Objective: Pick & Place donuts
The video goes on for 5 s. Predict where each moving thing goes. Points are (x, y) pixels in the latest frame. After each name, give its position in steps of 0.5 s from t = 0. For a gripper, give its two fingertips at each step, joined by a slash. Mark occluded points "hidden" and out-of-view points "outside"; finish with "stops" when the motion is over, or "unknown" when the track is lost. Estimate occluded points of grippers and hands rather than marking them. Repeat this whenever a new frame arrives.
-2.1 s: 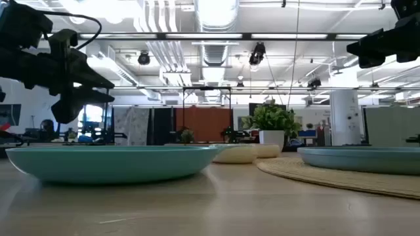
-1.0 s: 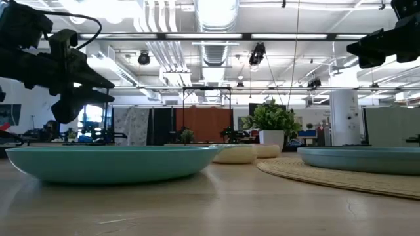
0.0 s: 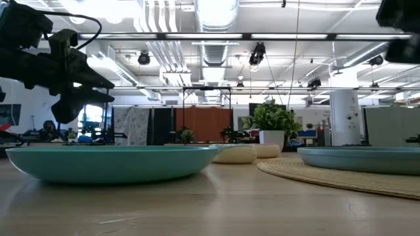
large lavender-frosted donut: hidden hidden hidden hidden hidden (408, 119) (403, 140) (401, 149) stops
robot's left gripper: (110, 104)/(111, 95) (110, 104)/(111, 95) (110, 104)/(111, 95) (110, 104)/(111, 95) (110, 104)/(111, 95) (110, 104)/(111, 95) (110, 104)/(111, 95) (115, 94)/(118, 83) (126, 59)/(126, 47) (126, 63)/(126, 51) (126, 66)/(126, 54)
robot's right gripper: outside outside outside outside outside outside (412, 118)/outside (407, 96)/(417, 103) (312, 105)/(329, 112) (271, 131)/(284, 136) (261, 153)/(273, 155)

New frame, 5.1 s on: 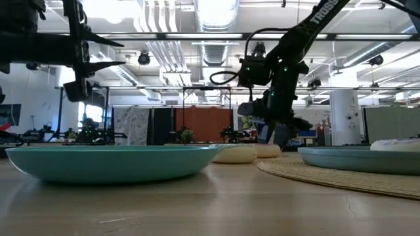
large pink-frosted donut: (263, 151) (286, 128) (344, 114) (339, 134) (337, 143) stops
large blue donut with chocolate drizzle: (232, 153) (232, 153) (232, 153) (232, 153) (232, 153) (232, 153) (265, 147) (321, 136) (376, 125) (390, 130) (392, 136)
robot's left gripper: (126, 67)/(126, 55) (125, 70)/(126, 58) (124, 73)/(125, 62) (124, 73)/(126, 62) (124, 75)/(126, 63) (124, 77)/(126, 65) (123, 81)/(125, 69) (123, 83)/(125, 72) (123, 85)/(125, 74) (118, 91)/(121, 80) (66, 111)/(72, 111)
robot's right gripper: (262, 154)/(272, 156) (291, 128)/(291, 128) (343, 122)/(343, 122) (331, 135)/(342, 136) (265, 105)/(280, 113) (238, 140)/(252, 144) (236, 159)/(249, 162) (259, 112)/(259, 113) (378, 108)/(380, 109) (374, 109)/(384, 108) (349, 91)/(361, 93)

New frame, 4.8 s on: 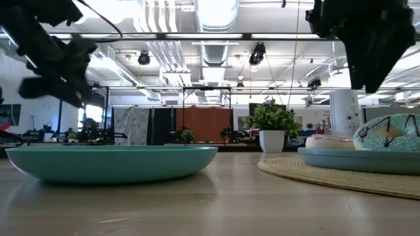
small blue-frosted donut: hidden hidden hidden hidden (101, 125) (150, 34) (188, 22) (207, 21) (210, 25) (219, 34) (202, 83)
robot's left gripper: (81, 108)/(87, 105) (61, 126)/(66, 127) (61, 137)/(66, 138) (65, 148)/(69, 150) (109, 134)/(110, 134) (145, 46)/(145, 46) (188, 29)/(188, 29) (211, 32)/(211, 32) (210, 31)/(210, 31) (209, 54)/(210, 43) (153, 37)/(156, 28)
robot's right gripper: (354, 89)/(367, 92) (349, 94)/(360, 95) (346, 94)/(357, 95) (345, 94)/(356, 96) (287, 71)/(300, 85) (222, 9)/(220, 16) (216, 12)/(212, 15) (221, 17)/(217, 23) (216, 20)/(213, 24) (221, 34)/(220, 36) (204, 71)/(204, 72)

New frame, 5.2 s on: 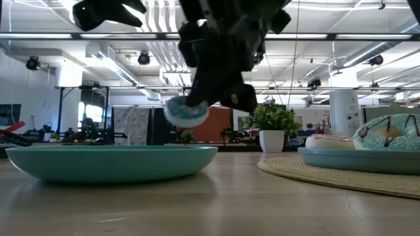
small white donut: hidden hidden hidden hidden hidden hidden (136, 116) (150, 135) (161, 150) (161, 153) (161, 156)
robot's left gripper: (140, 20)/(143, 11) (115, 37)/(117, 30) (62, 71)/(62, 66) outside outside outside (118, 106)/(118, 106) (155, 141)/(155, 141) (151, 119)/(152, 114) (122, 129)/(126, 126) (119, 148)/(123, 146)
robot's right gripper: (192, 104)/(193, 105) (171, 134)/(179, 143) (187, 98)/(199, 110) (203, 66)/(212, 79) (209, 72)/(216, 84) (212, 72)/(219, 84) (227, 58)/(235, 67) (254, 49)/(261, 57) (260, 52)/(267, 59) (266, 61)/(272, 67) (265, 60)/(272, 67)

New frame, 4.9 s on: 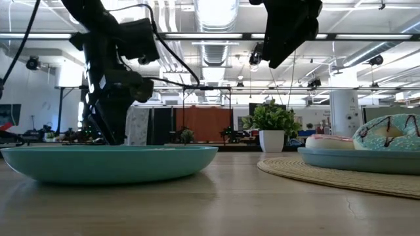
small red-frosted donut: hidden hidden (141, 109) (127, 147) (116, 141) (114, 148) (115, 154) stops
robot's left gripper: (117, 144)/(120, 141) (122, 157)/(124, 156) (141, 112)/(141, 112) (126, 146)/(127, 145) (120, 137)/(121, 135) (112, 137)/(113, 136) (112, 112)/(113, 109) (157, 121)/(161, 118) (171, 136)/(176, 133) (171, 150)/(177, 148) (170, 154)/(178, 152)
robot's right gripper: (266, 60)/(272, 66) (265, 61)/(272, 67) (266, 61)/(272, 67) (264, 62)/(271, 67) (265, 62)/(271, 67) (240, 51)/(248, 61) (179, 53)/(185, 67) (208, 71)/(215, 81) (269, 73)/(278, 83) (273, 74)/(283, 84) (274, 75)/(283, 85)

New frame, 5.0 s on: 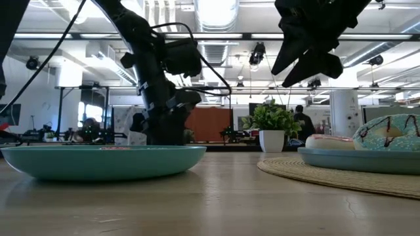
small white donut: (153, 156) (153, 156) (151, 156) (144, 156) (144, 156) (144, 156) (144, 156) (144, 156) (143, 156) (140, 156) (138, 156)
small red-frosted donut: (116, 155) (116, 155) (114, 155) (103, 156) (103, 156) (103, 156) (103, 156) (103, 156) (102, 156) (100, 156) (98, 156)
small yellow-frosted donut: hidden (150, 140) (85, 111) (57, 156) (57, 156) (57, 157) (57, 157) (57, 157) (56, 157) (53, 157) (51, 157)
small golden donut with pink icing: hidden hidden hidden hidden hidden hidden hidden (139, 113) (80, 119) (77, 157) (75, 159)
teal green plate: (104, 163) (104, 163) (102, 163) (93, 164) (93, 164) (93, 164) (93, 164) (93, 164) (92, 164) (89, 164) (87, 165)
robot's left gripper: (170, 154)/(178, 152) (147, 134)/(147, 134) (91, 114)/(91, 114) (74, 122)/(70, 117) (159, 122)/(166, 117) (175, 143)/(183, 140) (179, 153)/(184, 151) (149, 105)/(149, 105) (67, 125)/(67, 125) (78, 139)/(68, 137) (95, 37)/(88, 23)
robot's right gripper: (274, 75)/(283, 85) (273, 76)/(282, 86) (267, 74)/(276, 85) (265, 73)/(275, 85) (266, 73)/(275, 85) (267, 75)/(276, 86) (267, 75)/(276, 86) (268, 76)/(277, 87) (262, 71)/(272, 84) (255, 73)/(266, 87) (250, 60)/(262, 76)

